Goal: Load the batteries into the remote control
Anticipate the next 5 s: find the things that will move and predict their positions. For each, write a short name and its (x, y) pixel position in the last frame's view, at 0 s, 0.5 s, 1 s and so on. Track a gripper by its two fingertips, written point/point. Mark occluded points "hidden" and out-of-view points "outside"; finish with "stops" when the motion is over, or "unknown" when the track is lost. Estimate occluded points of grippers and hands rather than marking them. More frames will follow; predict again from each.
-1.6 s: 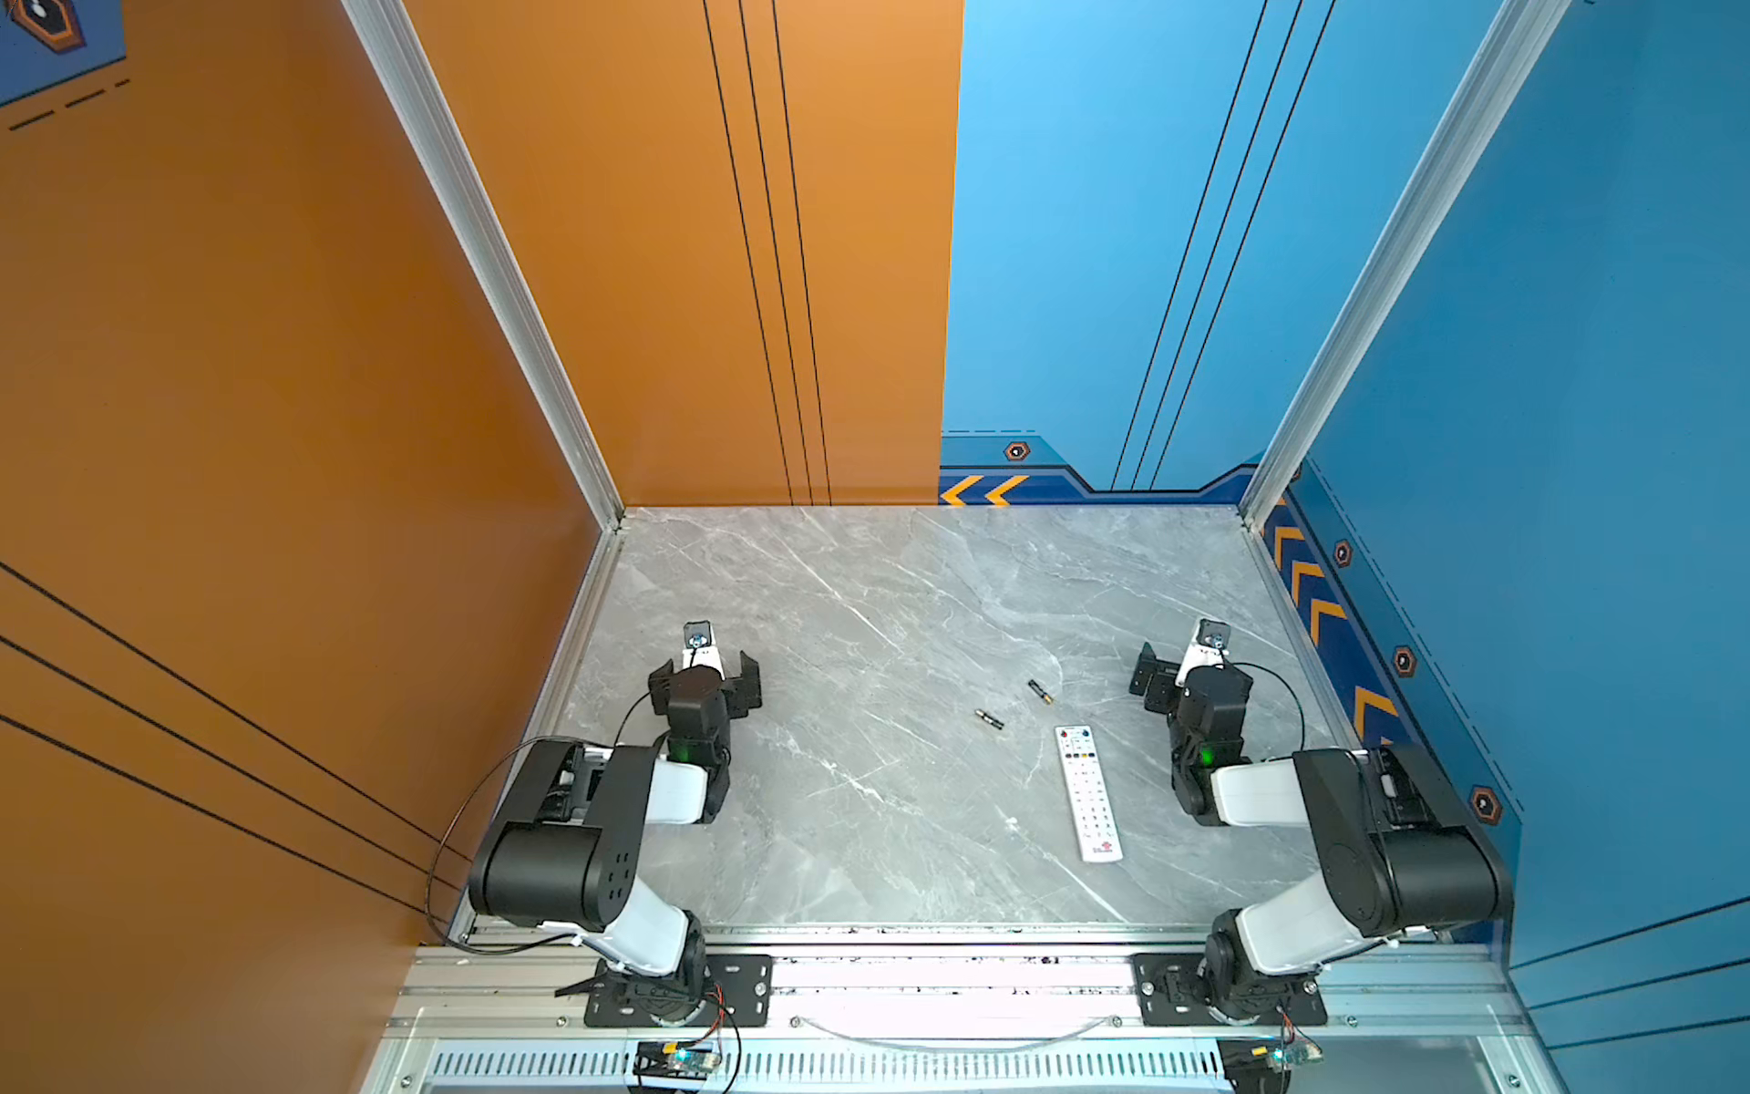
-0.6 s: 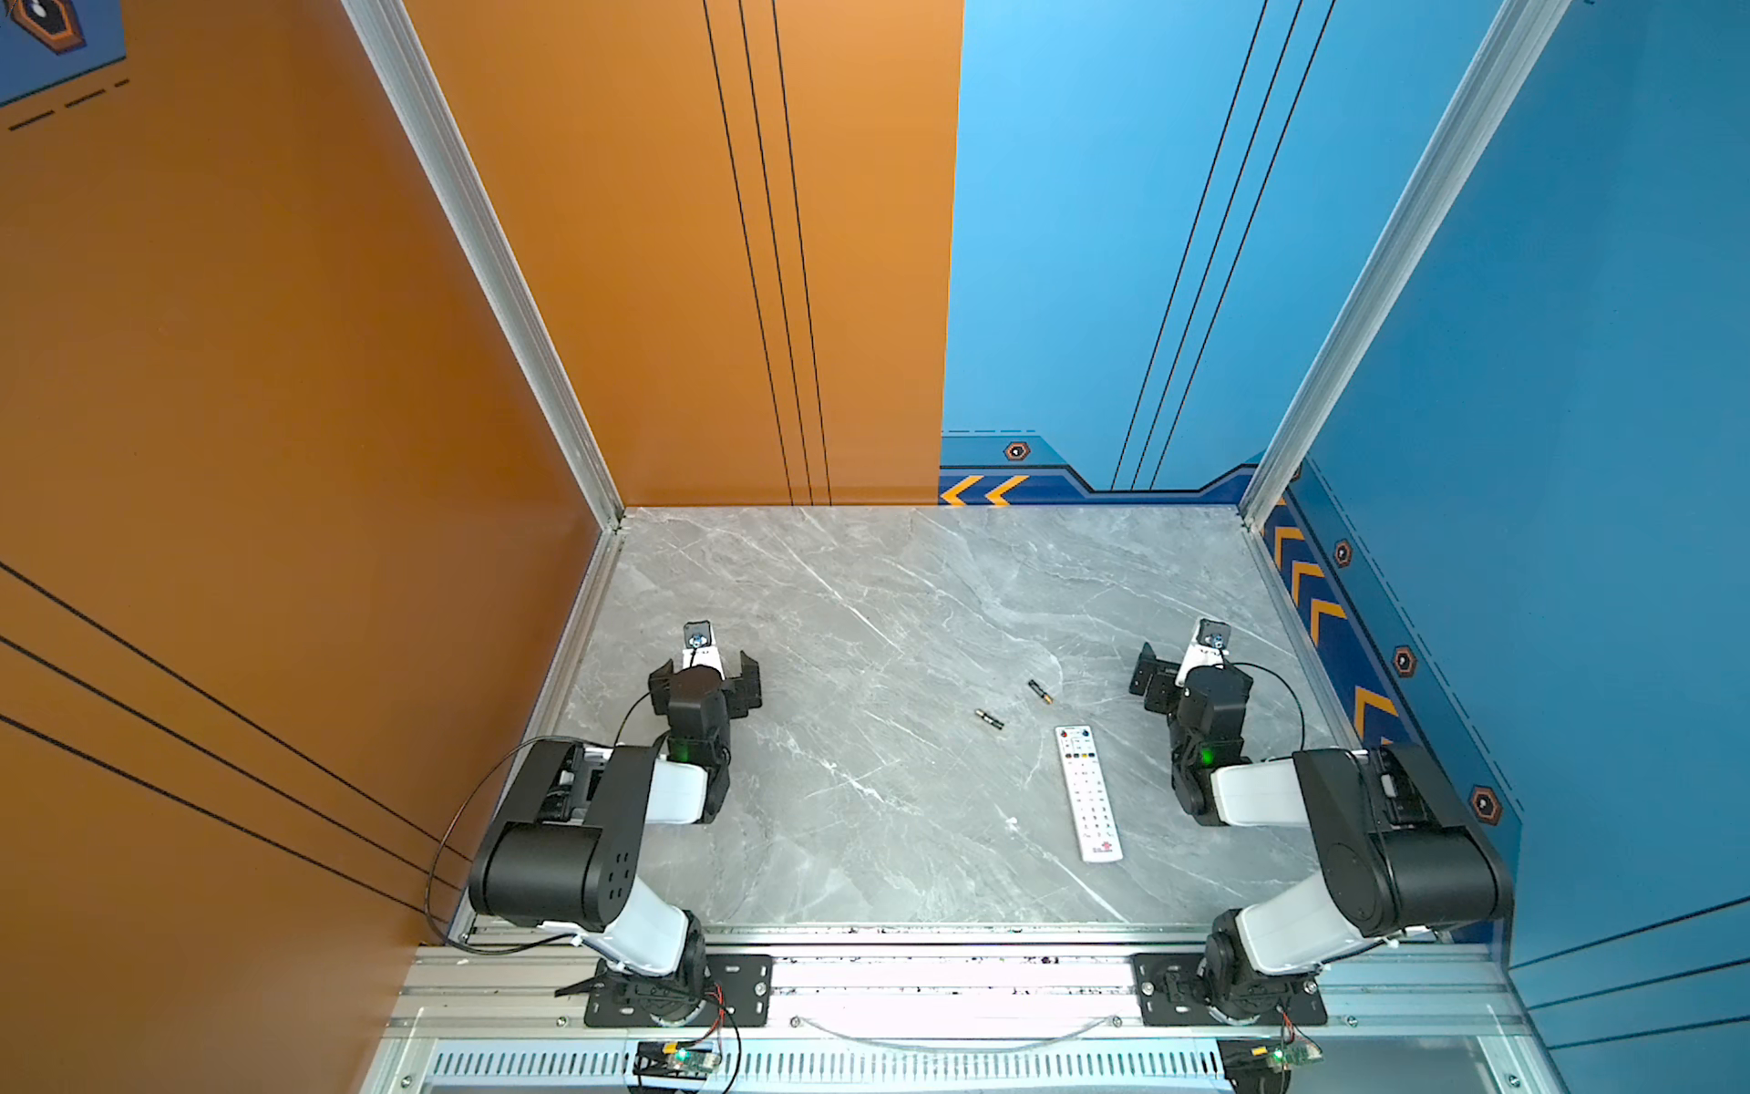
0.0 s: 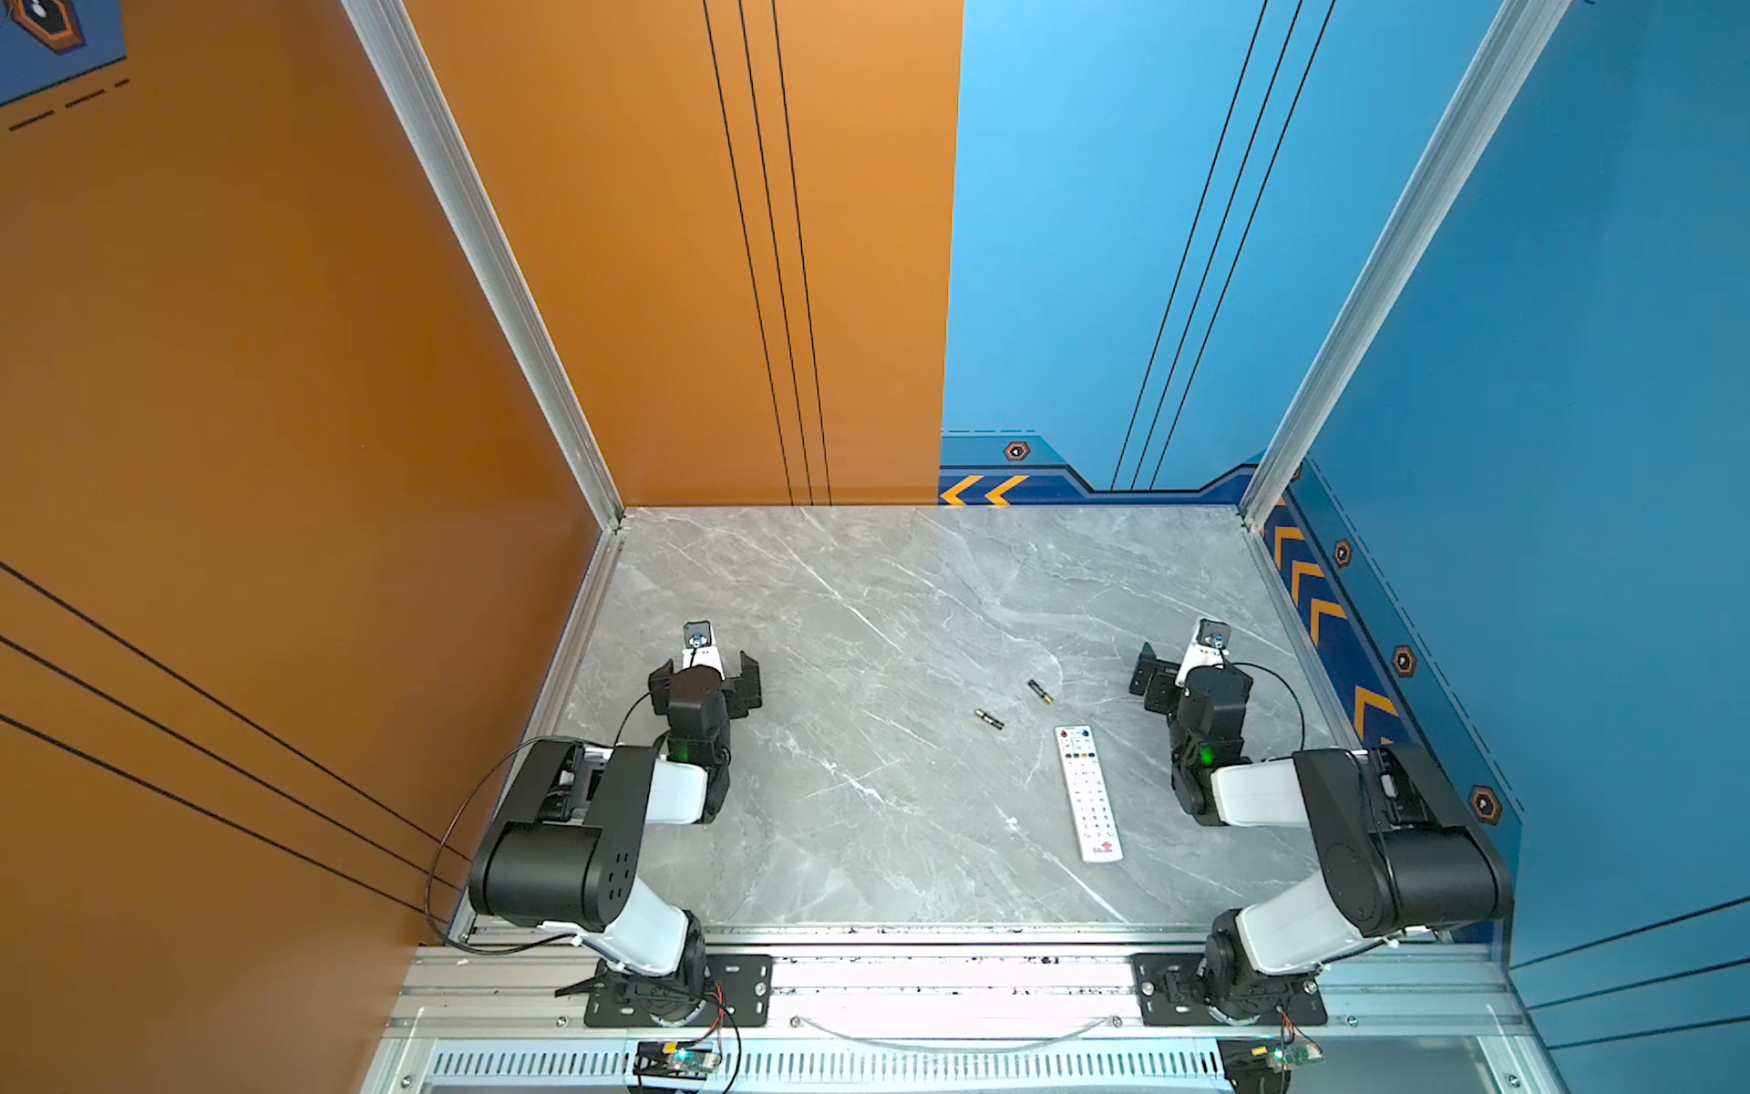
robot's left gripper: (674, 663)/(741, 656) (674, 663)/(741, 656) (675, 662)/(741, 656) (676, 662)/(743, 656) (661, 630)/(733, 618) (710, 664)/(778, 651) (791, 698)/(855, 699) (831, 708)/(891, 716) (857, 714)/(913, 729) stops
robot's right gripper: (1151, 648)/(1221, 663) (1151, 648)/(1221, 663) (1151, 648)/(1221, 663) (1150, 632)/(1220, 645) (1149, 631)/(1221, 646) (1132, 651)/(1203, 671) (1089, 712)/(1162, 719) (1074, 755)/(1147, 758) (1065, 776)/(1138, 777) (1069, 799)/(1138, 802) (1068, 815)/(1132, 817)

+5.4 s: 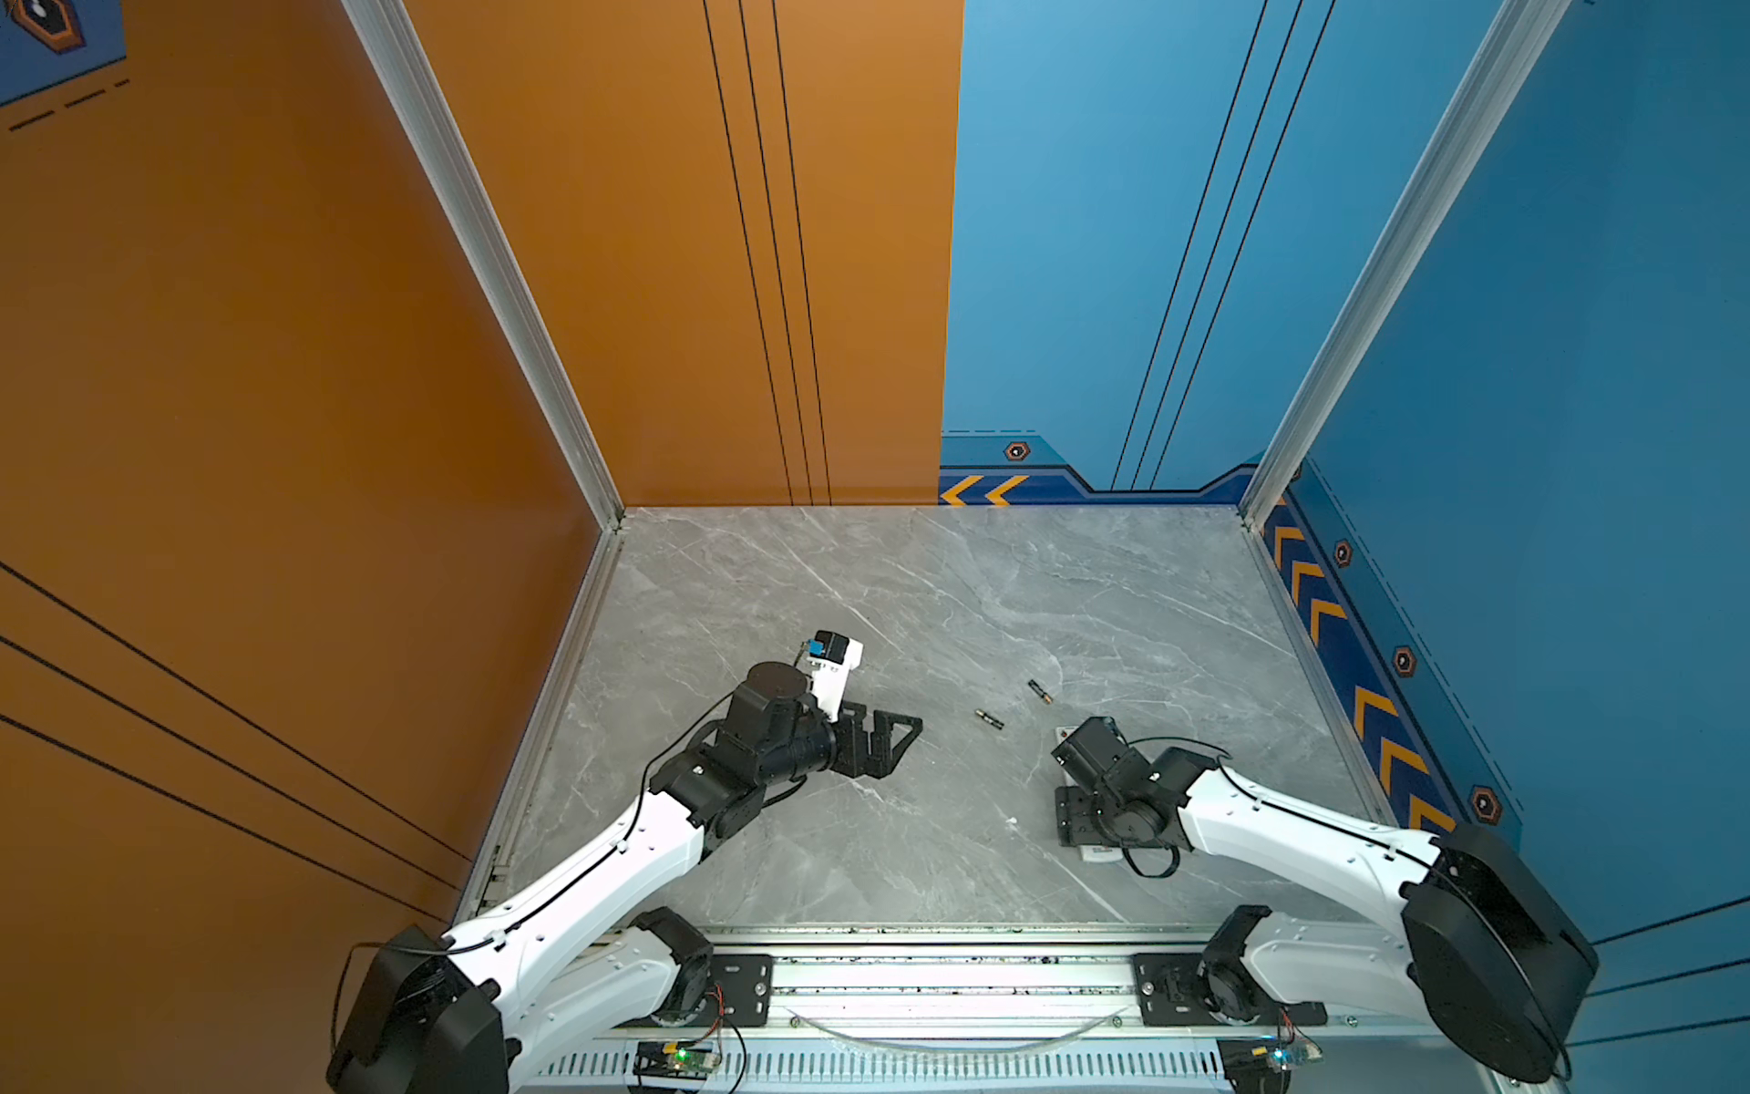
white remote control: (1088, 793) (1088, 793) (1086, 782) (1046, 752) (967, 736) (939, 739) (927, 750) (916, 761) (911, 748) (901, 721) (872, 718)
robot's left gripper: (867, 711)/(920, 726) (867, 709)/(919, 722) (866, 707)/(917, 719) (872, 705)/(917, 722) (885, 687)/(914, 713) (892, 671)/(903, 717) (896, 666)/(902, 718) (904, 678)/(906, 721) (908, 690)/(907, 716) (886, 659)/(898, 670) (842, 674)/(865, 666)
robot's right gripper: (1064, 823)/(1121, 823) (1068, 827)/(1110, 827) (1071, 818)/(1105, 819) (1043, 795)/(1073, 792) (967, 780)/(987, 767) (944, 797)/(951, 775) (930, 822)/(929, 796) (927, 823)/(926, 797) (926, 820)/(927, 788) (949, 790)/(980, 733) (949, 784)/(989, 726)

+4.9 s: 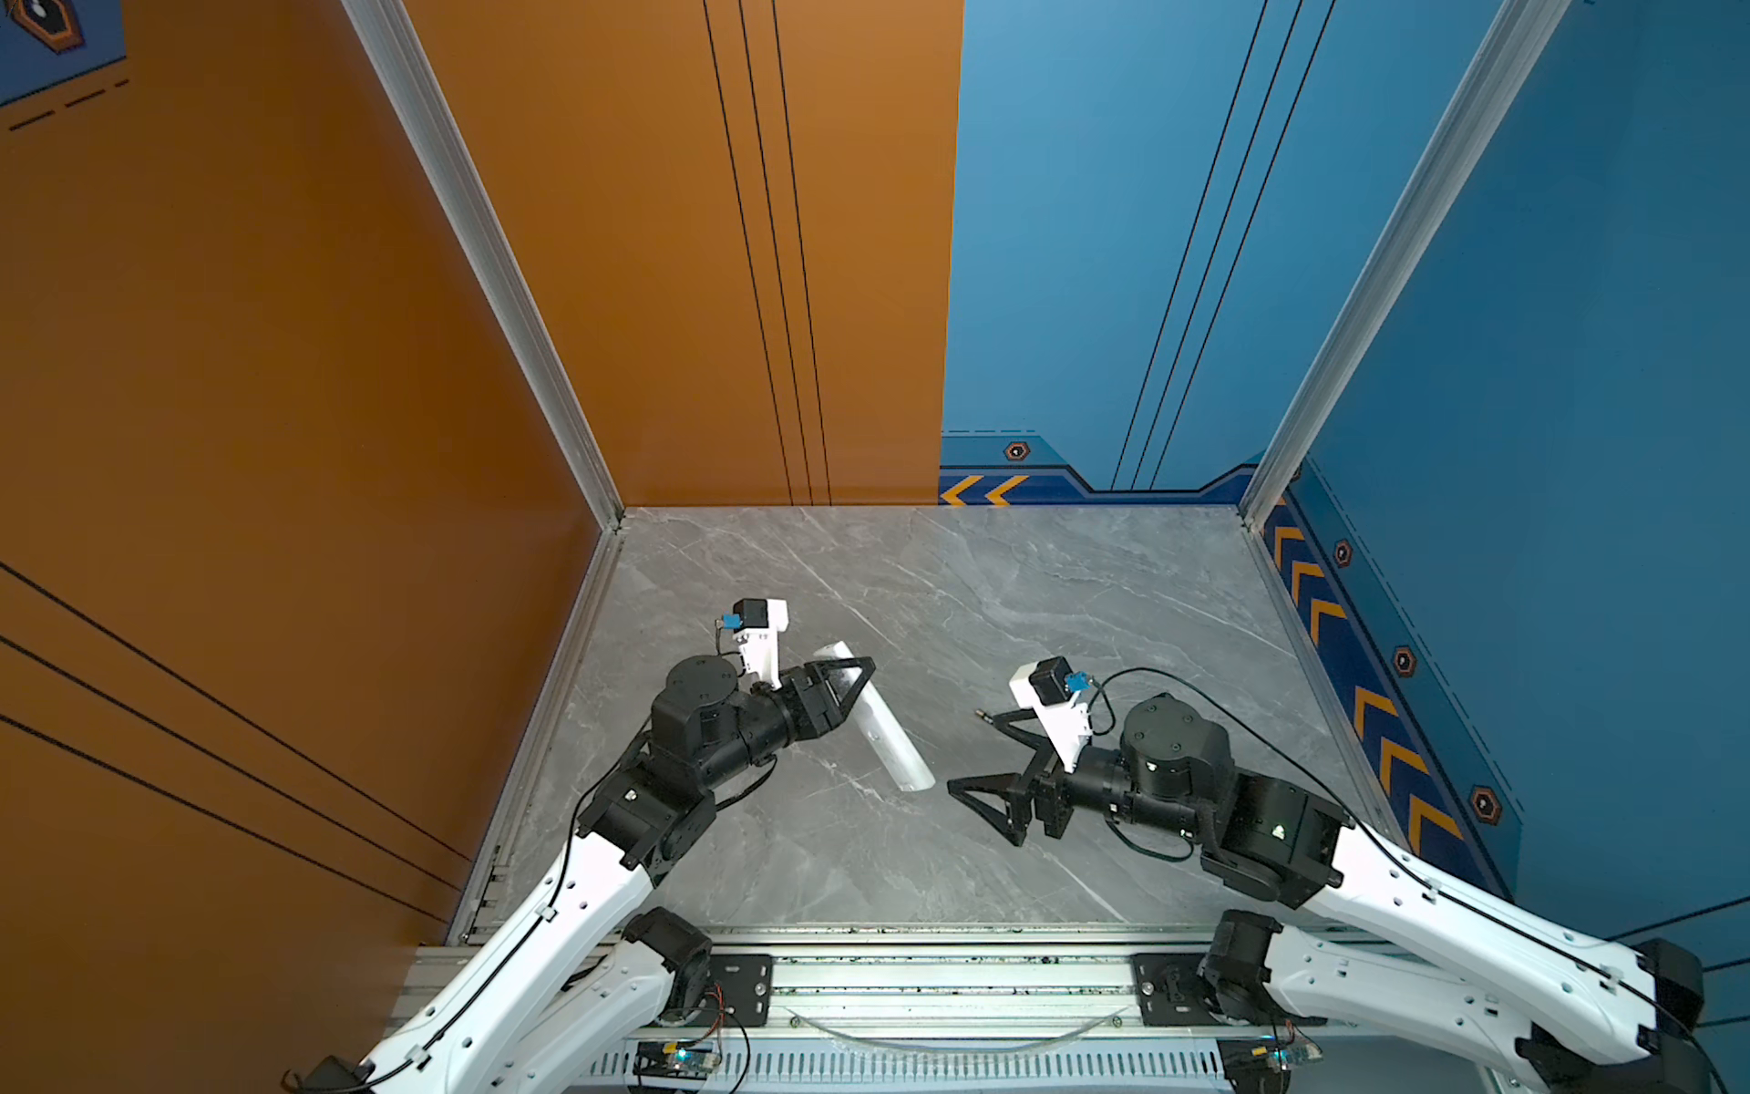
white remote control: (875, 717) (850, 725) (847, 728) (845, 730) (845, 730) (845, 730) (864, 702) (894, 672) stops
robot's left gripper: (849, 670)/(871, 664) (810, 693)/(832, 675) (800, 696)/(820, 675) (799, 700)/(819, 679) (800, 700)/(819, 679) (801, 698)/(820, 678) (798, 692)/(843, 668) (824, 650)/(856, 663) (847, 641)/(869, 672) (857, 629)/(870, 653) (862, 625)/(871, 644)
robot's right gripper: (953, 782)/(993, 724) (912, 793)/(952, 736) (877, 785)/(918, 733) (861, 773)/(895, 730) (861, 763)/(884, 736) (862, 763)/(870, 753) (887, 742)/(894, 733) (916, 715)/(923, 708) stops

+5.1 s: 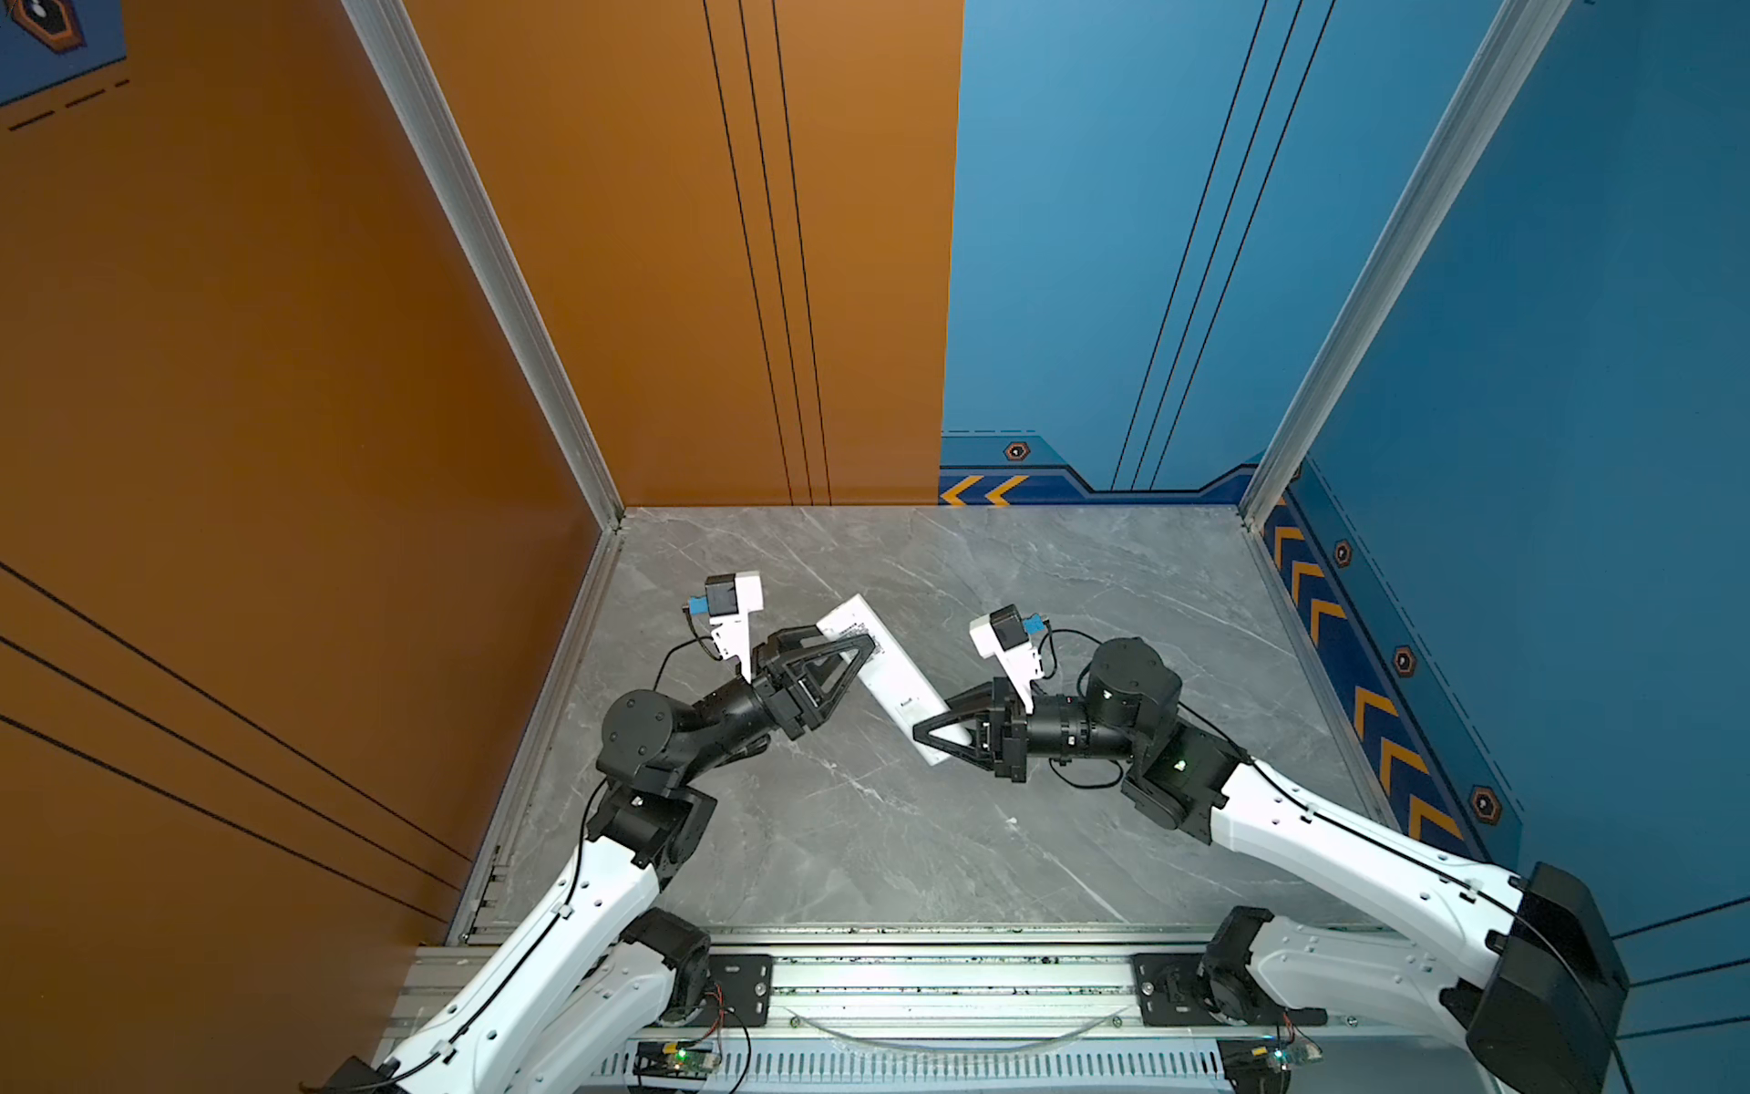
white remote control: (889, 678) (883, 681) (884, 680) (884, 683) (878, 711) (872, 740) (887, 749) (894, 758) stops
robot's left gripper: (862, 626)/(871, 643) (868, 628)/(874, 638) (870, 628)/(873, 634) (871, 633)/(874, 638) (865, 667)/(872, 668) (865, 686)/(872, 686) (887, 694)/(892, 693) (896, 701)/(902, 700) stops
robot's right gripper: (917, 727)/(918, 718) (912, 727)/(913, 719) (911, 730)/(912, 721) (910, 756)/(922, 712) (958, 791)/(985, 718) (939, 841)/(951, 747) (910, 848)/(909, 758) (908, 845)/(907, 758) (905, 847)/(903, 761) stops

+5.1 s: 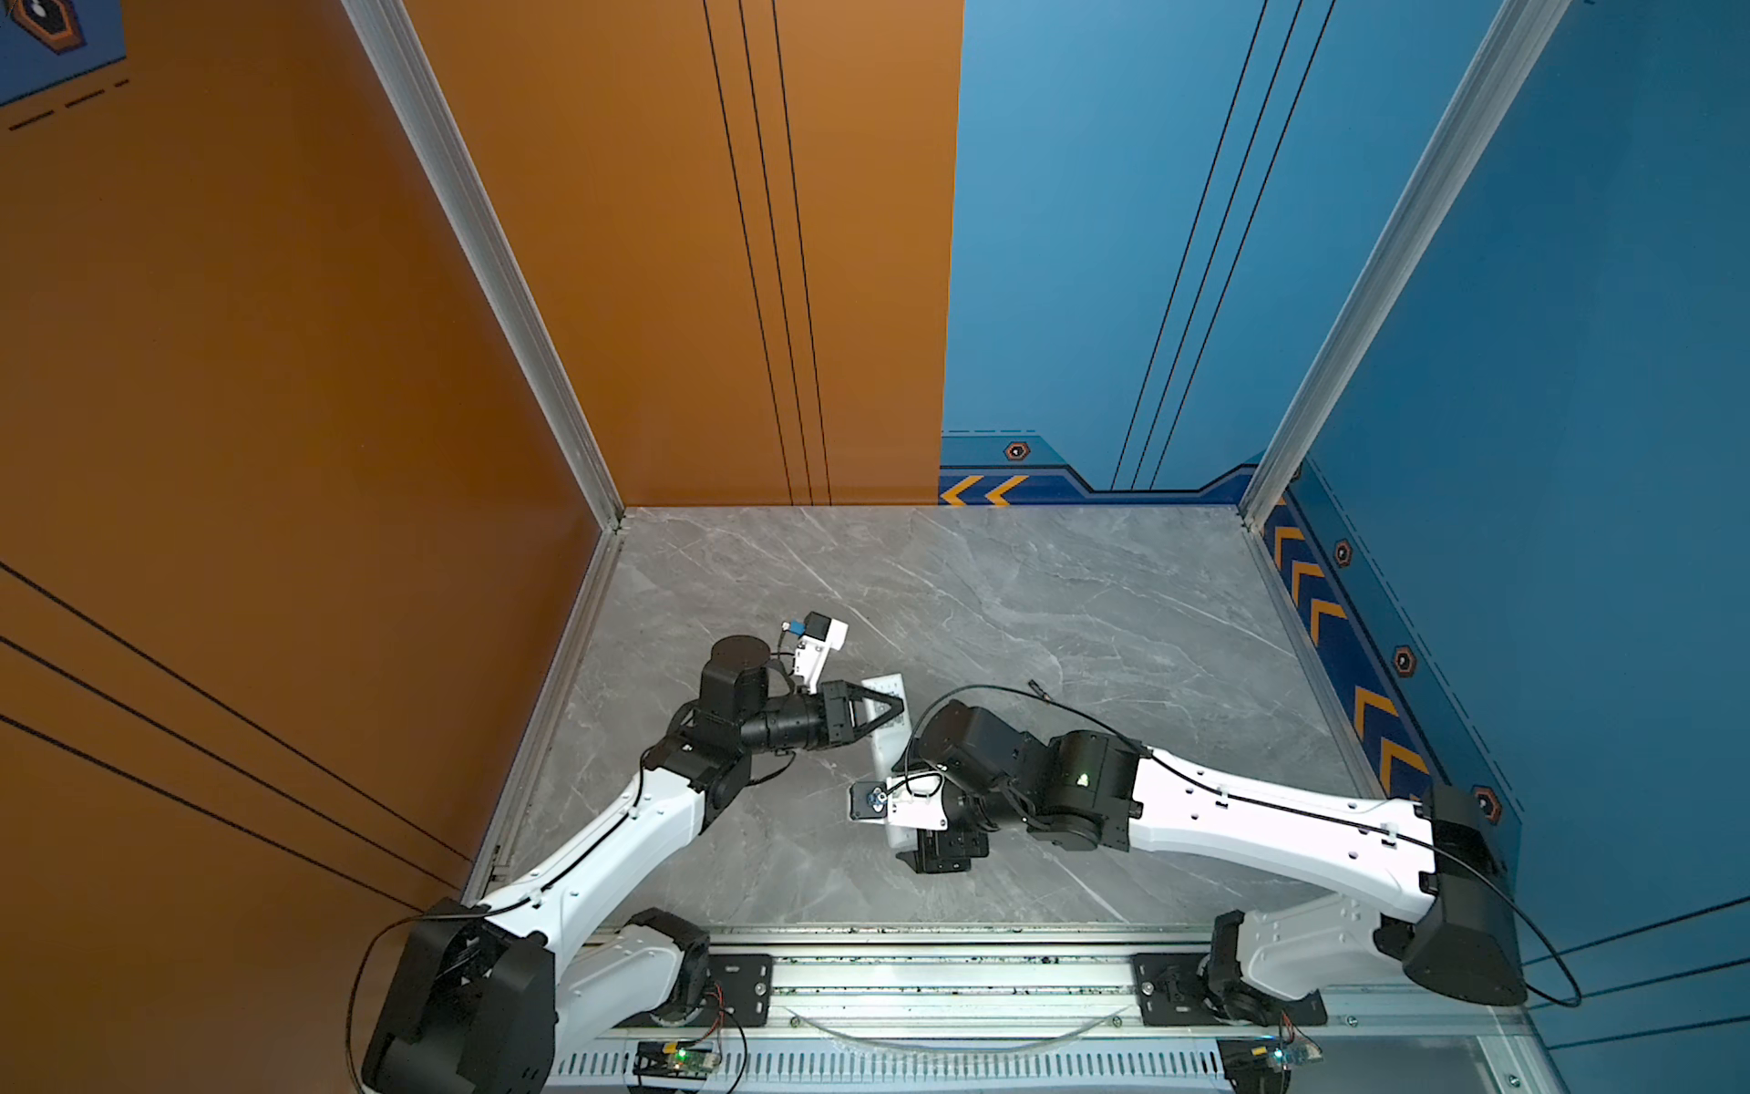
white remote control: (897, 766) (894, 772) (897, 777) (897, 782) (897, 782) (897, 782) (897, 782) (896, 778) (887, 757) (869, 708) (861, 703)
robot's left gripper: (897, 708)/(903, 706) (897, 715)/(903, 713) (899, 721)/(905, 719) (901, 727)/(906, 725) (901, 730)/(907, 729) (902, 731)/(908, 729) (901, 729)/(907, 728) (901, 725)/(908, 724) (887, 704)/(894, 703) (851, 660)/(860, 656) (846, 658)/(854, 654)
robot's right gripper: (901, 851)/(897, 773) (900, 844)/(896, 781) (901, 839)/(898, 789) (901, 836)/(898, 795) (901, 838)/(898, 799) (902, 838)/(899, 799) (907, 840)/(903, 799) (912, 857)/(906, 783) (909, 821)/(925, 739) (925, 741)/(972, 696) (903, 744)/(944, 711)

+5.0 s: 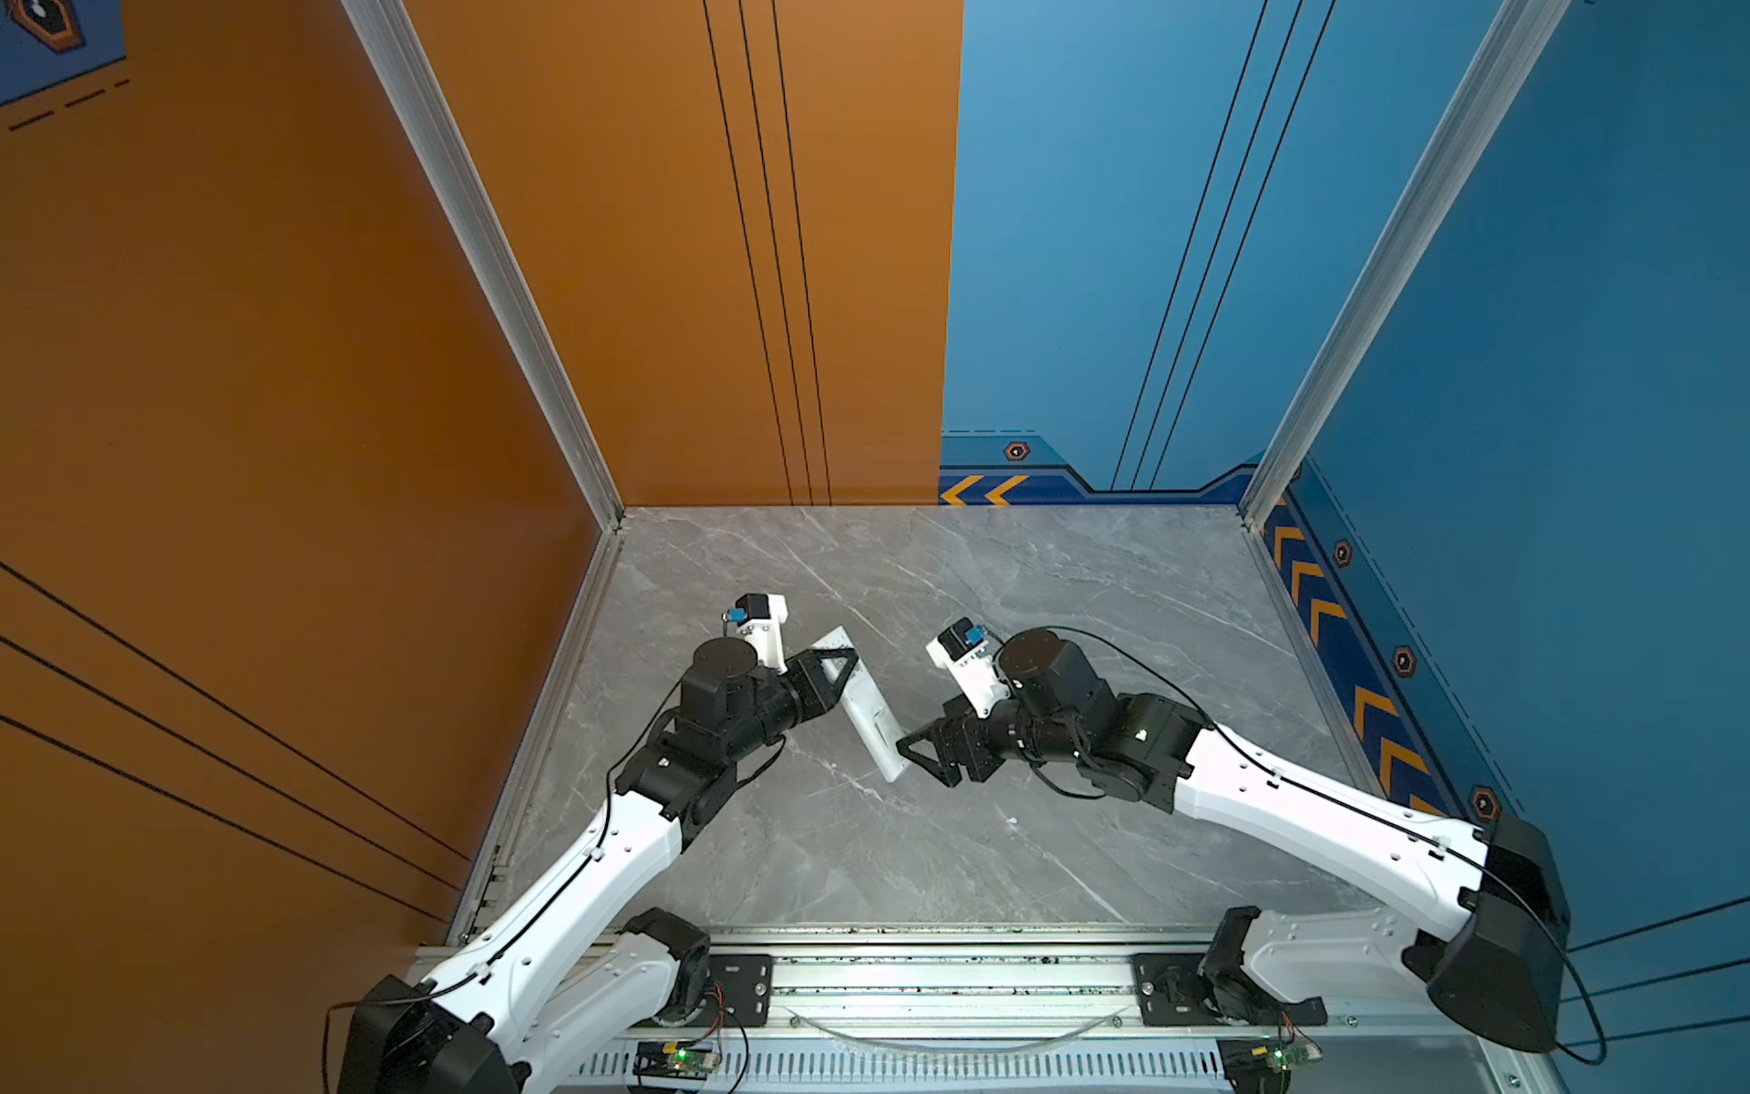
robot's right gripper: (903, 744)/(944, 711) (883, 748)/(920, 720) (875, 739)/(909, 714) stops

